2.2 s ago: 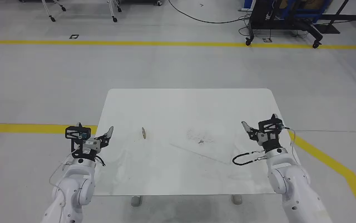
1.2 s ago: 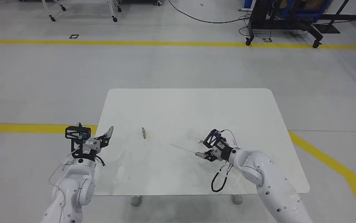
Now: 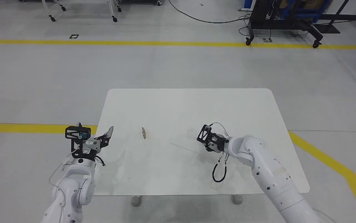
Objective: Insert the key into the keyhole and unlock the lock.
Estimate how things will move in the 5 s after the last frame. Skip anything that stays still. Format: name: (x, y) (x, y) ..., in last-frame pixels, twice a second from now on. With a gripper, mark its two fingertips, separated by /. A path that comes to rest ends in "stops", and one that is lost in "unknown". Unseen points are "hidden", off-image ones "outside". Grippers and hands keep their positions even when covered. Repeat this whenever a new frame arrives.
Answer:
small silver key: hidden (199, 139) (189, 138) (180, 138) (168, 140) (164, 137) (165, 135) (163, 128) (165, 133) (169, 142) (171, 144)
robot's left gripper: (80, 124)/(116, 128) (80, 124)/(116, 128) (80, 124)/(116, 128) (105, 123)/(129, 127) (155, 124)/(140, 122) (162, 129)/(159, 131) (165, 133)/(165, 135) (163, 131)/(163, 131) (160, 126)/(160, 126) (169, 142)/(169, 143) (170, 144)/(170, 144)
robot's right gripper: (201, 140)/(201, 140) (203, 139)/(203, 139) (186, 137)/(186, 136) (183, 138)/(183, 138) (169, 139)/(169, 139) (166, 136)/(166, 135) (168, 133)/(168, 132) (167, 133)/(167, 129) (171, 145)/(171, 123) (179, 148)/(176, 136) (176, 147)/(174, 142)

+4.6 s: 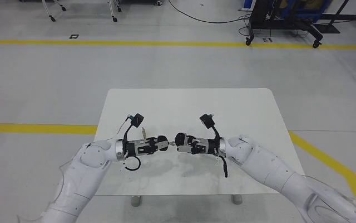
small silver key: (170, 143) (171, 144) (174, 142) (183, 133) (199, 123) (199, 123) (199, 123) (199, 123) (199, 123) (198, 123) (192, 121)
brass padlock: (144, 133) (144, 133) (144, 133) (144, 133) (144, 133) (144, 133) (144, 132) (145, 132) (145, 132) (145, 131) (147, 126)
robot's left gripper: (169, 143)/(169, 143) (170, 144)/(170, 144) (171, 145)/(171, 145) (155, 127)/(158, 136) (135, 127)/(159, 140) (134, 128)/(155, 136) (140, 129)/(149, 132) (144, 131)/(144, 131) (142, 130)/(148, 132) (144, 130)/(149, 131) (148, 124)/(148, 124)
robot's right gripper: (180, 150)/(176, 138) (176, 148)/(174, 142) (171, 146)/(171, 146) (189, 127)/(189, 127) (199, 123)/(199, 123) stops

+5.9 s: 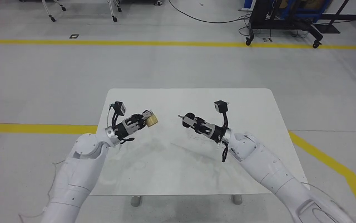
small silver key: (182, 118) (178, 117) (174, 119) (169, 119) (166, 118) (165, 116) (165, 116) (163, 116) (162, 116) (163, 116) (163, 119)
brass padlock: (151, 119) (157, 115) (159, 111) (158, 109) stops
robot's left gripper: (153, 113)/(153, 113) (160, 110)/(160, 110) (161, 109)/(161, 108) (159, 104)/(159, 104) stops
robot's right gripper: (183, 118)/(183, 118) (178, 117)/(178, 117) (175, 119)/(175, 119) (169, 121)/(169, 121) (165, 117)/(165, 117) (166, 115)/(166, 115) (164, 116)/(164, 116) (164, 115)/(164, 115) (160, 116)/(160, 117) (163, 115)/(163, 115) (160, 118)/(160, 118)

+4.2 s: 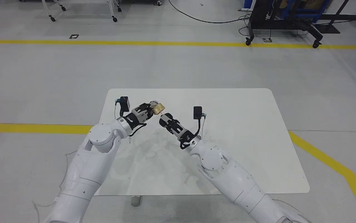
robot's left gripper: (159, 102)/(159, 102) (159, 103)/(159, 103) (157, 103)/(157, 103) (160, 106)/(160, 106) (160, 106)/(160, 105) (160, 106)/(160, 106) (161, 107)/(161, 106) (164, 109)/(164, 109) (163, 109)/(163, 109) (159, 108)/(159, 108) (163, 113)/(163, 113)
robot's right gripper: (162, 115)/(162, 115) (162, 116)/(162, 116) (161, 121)/(161, 121) (162, 120)/(162, 120) (161, 120)/(161, 120) (160, 121)/(160, 121) (161, 121)/(161, 121) (162, 120)/(162, 120) (162, 117)/(164, 122) (169, 113)/(171, 122) (162, 118)/(162, 119)

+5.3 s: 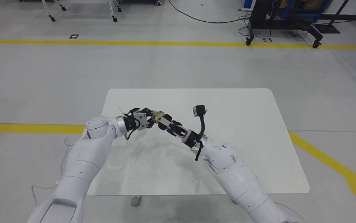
small silver key: (161, 119) (163, 117) (162, 115) (158, 110) (161, 112) (162, 113) (162, 113) (162, 114) (164, 113) (166, 112) (154, 117)
brass padlock: (157, 115) (158, 115) (157, 112) (154, 106) (156, 107) (158, 108) (159, 108) (159, 108) (160, 108) (161, 107) (153, 109)
robot's left gripper: (164, 113)/(164, 113) (163, 111)/(163, 111) (161, 108)/(161, 108) (156, 101)/(156, 101) (158, 102)/(158, 101) (160, 103)/(160, 103) (159, 103)/(159, 103) (160, 103)/(160, 103) (162, 104)/(162, 103) (161, 101)/(161, 101) (154, 97)/(154, 97)
robot's right gripper: (160, 118)/(160, 118) (163, 115)/(163, 115) (165, 113)/(165, 113) (170, 117)/(166, 119) (166, 115)/(161, 126) (162, 118)/(162, 118) (162, 116)/(162, 118) (163, 114)/(162, 118) (164, 115)/(164, 115) (168, 111)/(168, 112) (181, 104)/(168, 116)

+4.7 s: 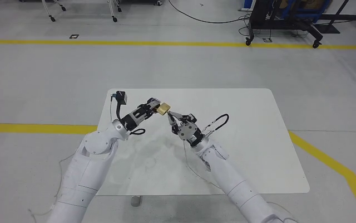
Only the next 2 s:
small silver key: (167, 111) (157, 122) (188, 138) (188, 135) (184, 134)
brass padlock: (161, 107) (156, 115) (184, 133) (185, 130) (181, 129)
robot's left gripper: (159, 101)/(159, 101) (158, 100)/(158, 100) (187, 130)/(187, 130) (181, 123)/(188, 121) (156, 108)/(175, 101)
robot's right gripper: (169, 110)/(169, 111) (204, 101)/(192, 112) (225, 101)/(215, 110) stops

